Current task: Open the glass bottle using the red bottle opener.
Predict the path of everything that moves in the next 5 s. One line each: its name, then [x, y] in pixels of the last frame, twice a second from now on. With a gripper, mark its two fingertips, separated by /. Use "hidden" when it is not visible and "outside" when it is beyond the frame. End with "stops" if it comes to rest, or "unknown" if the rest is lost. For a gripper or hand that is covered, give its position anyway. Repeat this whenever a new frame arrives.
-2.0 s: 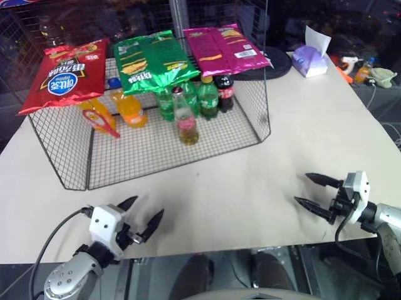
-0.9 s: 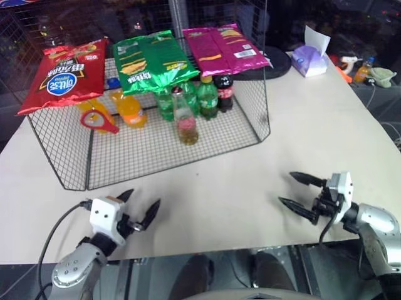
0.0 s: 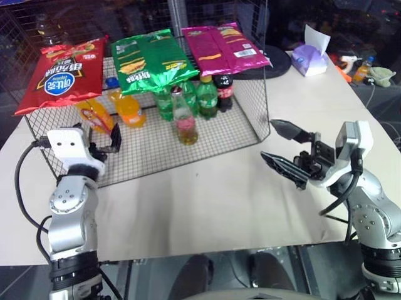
red bottle opener: [96, 121] [96, 122] [97, 123] [98, 123] [106, 122] [118, 120] [158, 128] [187, 143] [217, 157] [230, 164] [239, 161]
left gripper: [80, 123]/[117, 122] [80, 119]/[117, 116] [87, 116]/[109, 114] [94, 114]/[102, 112] [105, 114]/[111, 112] [120, 115]/[125, 113] [160, 125]/[166, 124] [191, 139]/[197, 140] [223, 153]/[229, 156] [235, 159]/[242, 164] [221, 152]/[236, 162]
right gripper: [269, 121]/[260, 152] [271, 127]/[261, 157] [272, 128]/[260, 158] [272, 129]/[260, 159] [271, 130]/[259, 159] [271, 131]/[258, 160] [264, 139]/[253, 165] [250, 154]/[242, 172] [236, 169]/[231, 179] [230, 177]/[227, 183] [238, 173]/[235, 178]

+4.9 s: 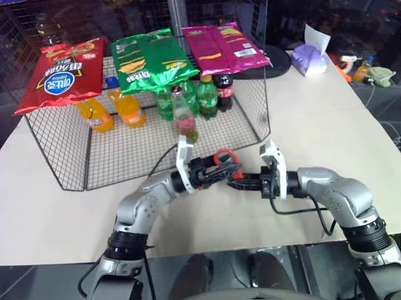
red bottle opener: [229, 165] [278, 145] [278, 142] [276, 140] [274, 142] [270, 146] [268, 146] [268, 146] [268, 146] [268, 146] [251, 132]
glass bottle: [185, 119] [185, 119] [185, 119] [185, 119] [179, 120] [185, 125] [206, 143] [213, 157] stops
metal bottle cap: [177, 90] [177, 90] [177, 90] [177, 90] [171, 91] [177, 93] [203, 111] [216, 129] [211, 132] [207, 135] [212, 134]
left gripper: [229, 154]/[242, 165] [187, 141]/[214, 150] [165, 117]/[195, 126] [168, 111]/[198, 118] [165, 112]/[196, 117] [173, 117]/[202, 123] [200, 133]/[224, 147] [211, 142]/[230, 162] [210, 135]/[230, 157] [210, 129]/[229, 155] [211, 132]/[222, 147]
right gripper: [230, 177]/[227, 183] [273, 155]/[269, 158] [272, 152]/[268, 154] [271, 150]/[267, 153] [269, 152]/[265, 155] [266, 155]/[262, 158] [264, 156]/[260, 159] [264, 156]/[261, 159] [264, 155]/[261, 158] [264, 154]/[261, 157] [250, 139]/[245, 143]

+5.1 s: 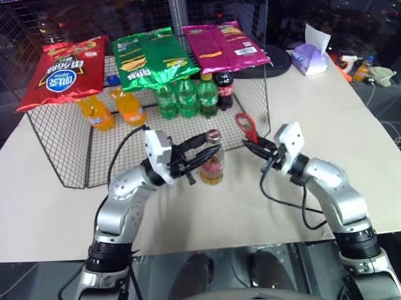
red bottle opener: [248, 129] [234, 130] [225, 133] [221, 133] [221, 131] [221, 129] [221, 129] [221, 130] [220, 126] [223, 117] [236, 99]
right gripper: [247, 136]/[242, 141] [238, 130]/[234, 135] [231, 124]/[229, 130] [227, 124]/[226, 130] [227, 120]/[226, 126] [227, 116]/[226, 122] [227, 115]/[226, 121] [227, 114]/[226, 119] [226, 105]/[225, 111] [231, 96]/[230, 103] [246, 86]/[243, 92]

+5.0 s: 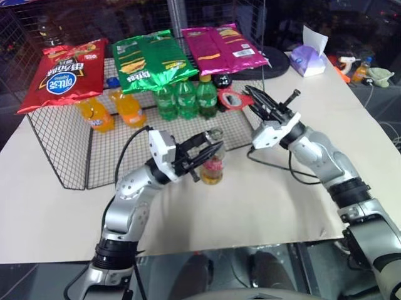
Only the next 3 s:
red bottle opener: [236, 99] [239, 99] [245, 101] [244, 117] [246, 129] [247, 152] [245, 174]
left gripper: [210, 131]/[223, 142] [202, 141]/[222, 156] [202, 143]/[223, 159] [201, 147]/[222, 165] [200, 150]/[219, 169] [192, 159]/[207, 178] [184, 166]/[198, 184]
right gripper: [246, 86]/[243, 92] [248, 89]/[246, 96] [253, 92]/[249, 99] [248, 115]/[244, 120] [249, 130]/[243, 135] [248, 160]/[243, 164] [245, 187]/[241, 191]

